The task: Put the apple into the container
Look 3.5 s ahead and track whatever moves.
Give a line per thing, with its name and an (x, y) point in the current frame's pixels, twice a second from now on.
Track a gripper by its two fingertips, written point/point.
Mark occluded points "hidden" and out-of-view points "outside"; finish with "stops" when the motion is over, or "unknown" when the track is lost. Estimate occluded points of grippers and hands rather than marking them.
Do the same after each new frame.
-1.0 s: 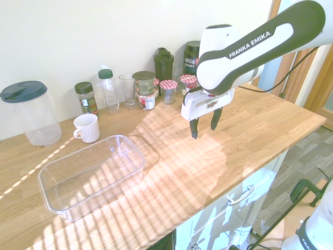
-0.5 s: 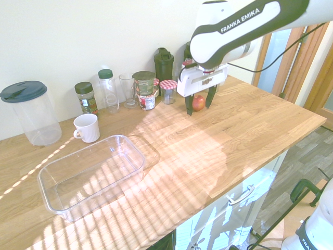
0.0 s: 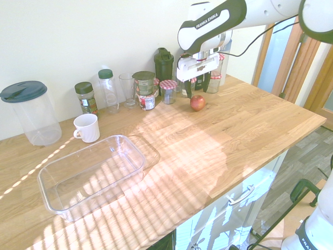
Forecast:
red apple: (197, 103) (197, 103) (198, 103) (197, 103) (191, 91) (145, 108) (118, 142) (109, 164)
robot gripper: (189, 98)/(204, 92) (190, 101)/(205, 95) (189, 108)/(203, 102) (189, 110)/(202, 104) (183, 99)/(197, 93) (136, 119)/(154, 106) (108, 156)/(127, 138) (100, 177)/(118, 159)

